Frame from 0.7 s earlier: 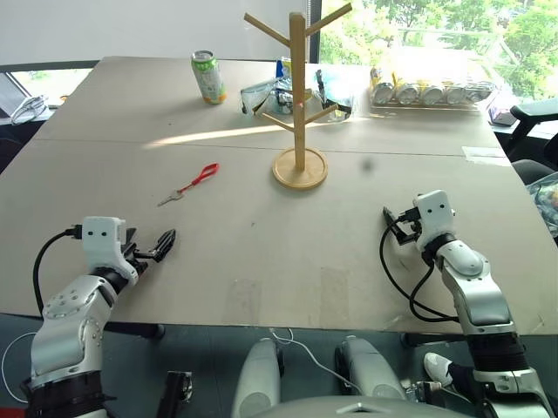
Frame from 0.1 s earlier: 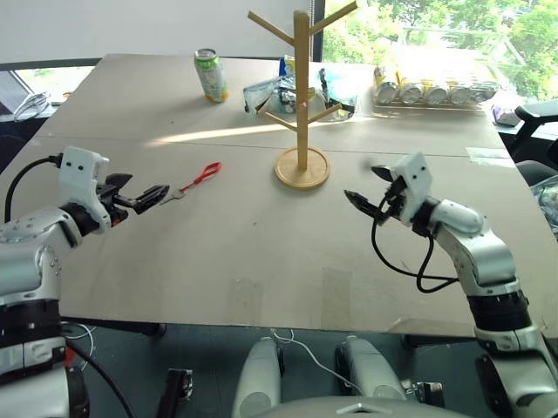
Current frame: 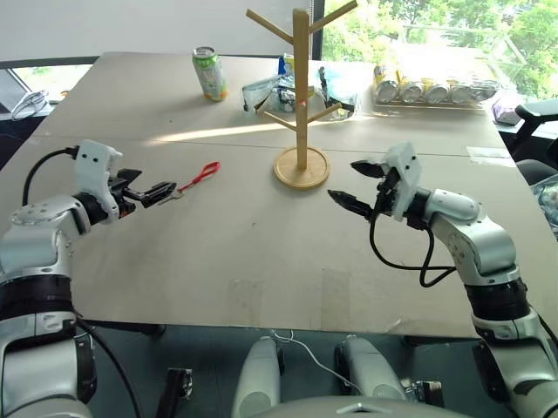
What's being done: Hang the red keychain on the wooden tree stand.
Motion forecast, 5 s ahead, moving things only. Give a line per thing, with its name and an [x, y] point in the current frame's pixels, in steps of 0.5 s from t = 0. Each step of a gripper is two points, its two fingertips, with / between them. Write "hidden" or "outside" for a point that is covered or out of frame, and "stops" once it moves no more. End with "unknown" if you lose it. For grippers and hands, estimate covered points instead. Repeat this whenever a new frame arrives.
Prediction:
red keychain with key: [194, 180] [197, 179] [201, 178] [207, 171] [221, 152] [238, 145] [279, 124] [288, 115] [298, 119] [298, 118] [294, 118]
left gripper: [142, 172]/[176, 183] [171, 173]/[197, 183] [197, 173]/[214, 182] [210, 169]/[213, 173] [220, 152]/[221, 154] [236, 142]/[238, 145] [273, 124]/[276, 129] [284, 114]/[286, 118] [290, 115]/[293, 119] [289, 111]/[291, 116] [285, 108]/[287, 114]
right gripper: [328, 191]/[350, 165] [315, 205]/[335, 174] [304, 216]/[322, 181] [306, 212]/[324, 177] [307, 205]/[328, 170] [311, 186]/[338, 152] [321, 158]/[354, 124] [325, 155]/[360, 121] [327, 156]/[363, 123] stops

